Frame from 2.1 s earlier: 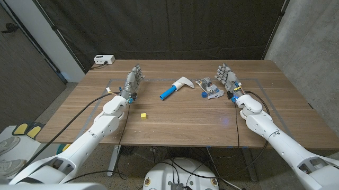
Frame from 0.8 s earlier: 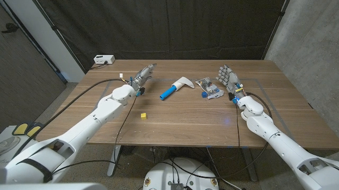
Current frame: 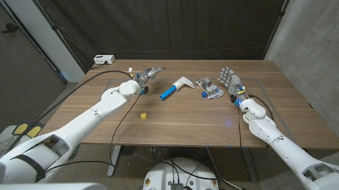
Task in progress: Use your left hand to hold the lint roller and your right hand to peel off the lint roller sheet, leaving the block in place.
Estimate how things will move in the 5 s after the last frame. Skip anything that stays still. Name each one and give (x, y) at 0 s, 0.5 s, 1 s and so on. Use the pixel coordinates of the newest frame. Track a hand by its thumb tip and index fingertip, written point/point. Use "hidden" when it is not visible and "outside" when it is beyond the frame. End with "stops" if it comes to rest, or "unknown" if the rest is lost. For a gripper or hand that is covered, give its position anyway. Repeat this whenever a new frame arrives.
left robot hand: (156, 78)/(166, 68) (159, 79)/(170, 73) (162, 79)/(173, 77) (164, 80)/(175, 80) (164, 82)/(169, 82) (165, 84)/(160, 83) (167, 84)/(155, 84) (170, 84)/(156, 85) (172, 87)/(159, 87) (173, 90)/(162, 88) (173, 86)/(163, 83)
right robot hand: (218, 79)/(227, 66) (219, 80)/(229, 68) (220, 81)/(230, 69) (220, 81)/(230, 69) (219, 81)/(230, 69) (219, 81)/(230, 70) (220, 81)/(231, 70) (220, 81)/(232, 70) stops

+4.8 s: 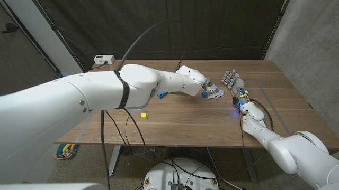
lint roller with blue handle: (171, 88) hidden (170, 81) (171, 78) (173, 66) (177, 57) (181, 54) (181, 48) (184, 46) (187, 48) (187, 49)
white lint roller sheet: hidden hidden (166, 75) (168, 73) (172, 61) (179, 51) (185, 48) (185, 40) (190, 36) (197, 38) (197, 39)
left robot hand: (173, 90)/(164, 88) (173, 82)/(163, 78) (175, 78)/(165, 77) (175, 77)/(167, 75) (176, 70)/(171, 66) (178, 64)/(175, 60) (180, 60)/(181, 60) (180, 53)/(183, 57) (184, 53)/(186, 57) (188, 56)/(190, 60) (188, 56)/(191, 60)
right robot hand: (221, 80)/(234, 69) (222, 81)/(234, 70) (221, 81)/(232, 69) (219, 80)/(232, 69) (219, 80)/(232, 69) (219, 80)/(231, 69) (217, 79)/(229, 69) (217, 78)/(228, 68) (217, 78)/(228, 68) (216, 78)/(225, 68) (215, 76)/(220, 66)

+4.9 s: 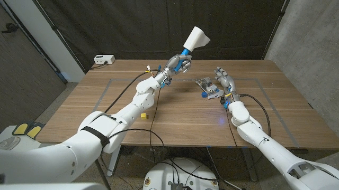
lint roller with blue handle: (188, 49) (187, 50) (188, 52) (191, 54) (193, 55) (193, 55) (193, 56) (193, 55) stops
white lint roller sheet: (197, 39) (196, 41) (196, 43) (200, 45) (202, 47) (200, 47) (199, 47) (199, 46) (198, 44) stops
left robot hand: (189, 56)/(191, 60) (188, 57)/(191, 61) (188, 59)/(191, 63) (191, 60)/(194, 64) (193, 61)/(196, 65) (193, 62)/(197, 65) (193, 62)/(197, 66) (193, 62)/(197, 66) (193, 60)/(196, 65) stops
right robot hand: (215, 77)/(219, 67) (213, 71)/(226, 61) (210, 66)/(231, 56) (206, 63)/(229, 49) (200, 61)/(221, 44) (197, 61)/(214, 40) (196, 62)/(211, 42) (196, 65)/(211, 45) (198, 67)/(215, 50) (200, 64)/(218, 51) (199, 62)/(217, 51)

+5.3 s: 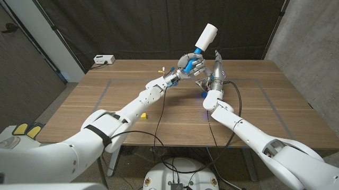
lint roller with blue handle: (200, 47) (196, 54) (189, 55) (185, 56) (186, 56) (187, 55) (187, 55) (187, 55) (188, 56) stops
white lint roller sheet: (207, 37) (205, 44) (196, 44) (191, 45) stops
left robot hand: (199, 55)/(201, 59) (196, 62)/(199, 65) (189, 63)/(193, 65) (186, 63)/(190, 65) (186, 62)/(190, 65) (187, 62)/(191, 65) (187, 61)/(192, 65) (187, 61)/(191, 65) (188, 61)/(192, 65) stops
right robot hand: (200, 63)/(216, 50) (201, 61)/(218, 49) (202, 56)/(225, 47) (202, 51)/(224, 40) (198, 48)/(217, 31) (195, 51)/(210, 30) (195, 56)/(207, 37) (199, 52)/(210, 41) (196, 50)/(210, 33) (197, 51)/(206, 31) (200, 49)/(207, 34)

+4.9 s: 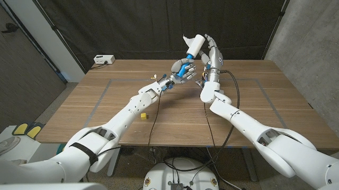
lint roller with blue handle: (191, 55) (189, 57) (184, 56) (181, 57) (178, 58) (178, 59) (178, 59) (179, 60) (181, 61) stops
white lint roller sheet: (193, 44) (191, 45) (185, 43) (183, 43) (184, 44) (186, 46) (187, 47) (188, 49) (189, 51) stops
left robot hand: (191, 60)/(193, 64) (190, 63)/(191, 66) (185, 62)/(186, 66) (182, 63)/(181, 65) (179, 64)/(176, 61) (179, 64)/(174, 60) (179, 64)/(173, 60) (180, 65)/(174, 60) (181, 65)/(174, 60) stops
right robot hand: (198, 51)/(206, 34) (203, 45)/(211, 34) (206, 43)/(214, 33) (205, 42)/(214, 33) (200, 41)/(208, 33) (196, 44)/(204, 32) (192, 47)/(200, 32) (190, 48)/(195, 36) (189, 48)/(189, 40) stops

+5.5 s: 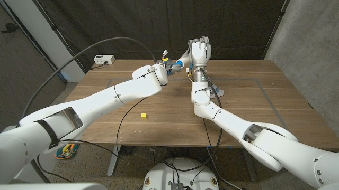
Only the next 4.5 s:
lint roller with blue handle: (181, 64) (181, 65) (180, 66) (179, 66) (178, 66) (178, 66) (178, 67) (175, 68) (168, 70) (161, 73)
white lint roller sheet: (188, 53) (189, 53) (190, 53) (192, 52) (193, 51) (193, 50) (194, 48) (196, 46) (202, 47) (207, 48)
left robot hand: (180, 69)/(173, 63) (180, 69)/(173, 64) (179, 70)/(172, 64) (179, 71)/(171, 65) (178, 71)/(171, 65) (178, 71)/(171, 65) (178, 72)/(170, 66) (176, 73)/(168, 67) (169, 75)/(161, 70) (162, 78)/(154, 72)
right robot hand: (190, 45)/(190, 41) (194, 43)/(194, 39) (198, 42)/(198, 38) (202, 40)/(201, 37) (204, 39)/(204, 35) (206, 39)/(206, 34) (208, 36)/(208, 32) (210, 32)/(210, 28) (215, 33)/(216, 28) (220, 34)/(222, 29)

